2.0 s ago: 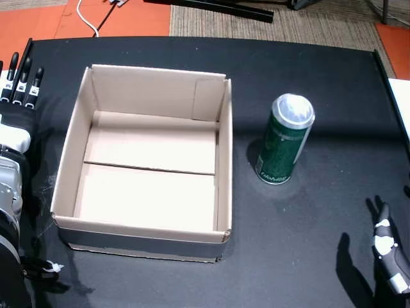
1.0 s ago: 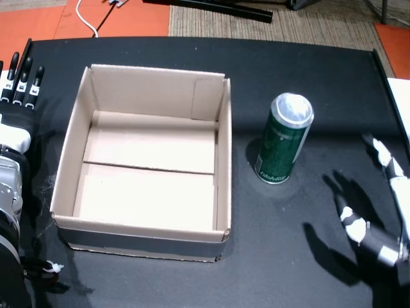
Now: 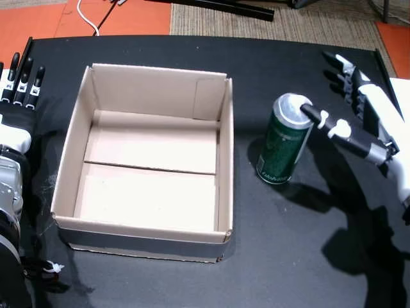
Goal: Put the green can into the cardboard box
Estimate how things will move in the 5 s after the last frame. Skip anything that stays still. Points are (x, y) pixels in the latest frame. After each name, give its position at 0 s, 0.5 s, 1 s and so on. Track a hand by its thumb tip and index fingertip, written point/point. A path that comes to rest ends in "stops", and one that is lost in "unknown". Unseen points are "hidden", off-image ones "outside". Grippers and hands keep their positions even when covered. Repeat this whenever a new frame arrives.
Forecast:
green can: (284, 141) (284, 141) (284, 141) (284, 141) (279, 143) (275, 144) (274, 116) (280, 100) (311, 57) (344, 19) (343, 1)
open cardboard box: (145, 162) (145, 162) (145, 162) (145, 162) (145, 162) (145, 162) (144, 163) (141, 167) stops
right robot hand: (302, 107)/(324, 54) (277, 100)/(297, 45) (265, 101)/(285, 49) (256, 107)/(276, 57) (252, 131)/(267, 72) (247, 155)/(258, 87) (253, 123)/(254, 70) (250, 100)/(259, 55) (277, 50)/(292, 13) (316, 9)/(332, 2) outside

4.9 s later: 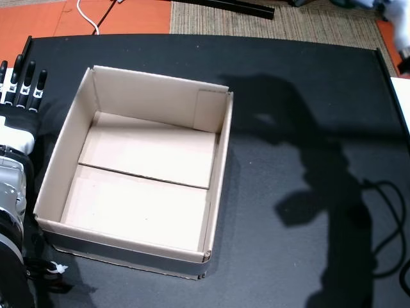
green can: (343, 1) hidden hidden (88, 59) (153, 108) (155, 119) (157, 137) (170, 152) (166, 151) (155, 156) (141, 167)
open cardboard box: (139, 169) (139, 169) (139, 169) (139, 169) (142, 170) (144, 170) (145, 170) (148, 171) stops
left robot hand: (0, 87)/(4, 62) (1, 84)/(8, 62) (3, 81)/(13, 62) (6, 78)/(18, 61) (9, 76)/(21, 55) (12, 76)/(24, 55) (12, 79)/(25, 58) (12, 81)/(28, 57) stops
right robot hand: outside outside outside (64, 97)/(35, 25) (135, 143)/(103, 89) (134, 156)/(103, 104) (136, 173)/(105, 123) (149, 187)/(116, 139) (143, 186)/(112, 135) (136, 189)/(110, 134) (129, 195)/(101, 137)

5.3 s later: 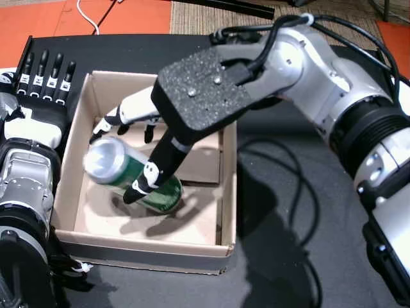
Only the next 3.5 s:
green can: (132, 176) (133, 203) (134, 224) stops
left robot hand: (13, 76)/(31, 54) (13, 77)/(29, 56) (12, 77)/(27, 58) (8, 78)/(20, 61) (3, 79)/(15, 61) (0, 79)/(10, 58) (0, 80)/(4, 56) (0, 83)/(0, 56)
right robot hand: (126, 200)/(90, 141) (108, 147)/(74, 63) (94, 105)/(61, 1) outside outside outside (407, 175)/(409, 148) (388, 162)/(409, 135)

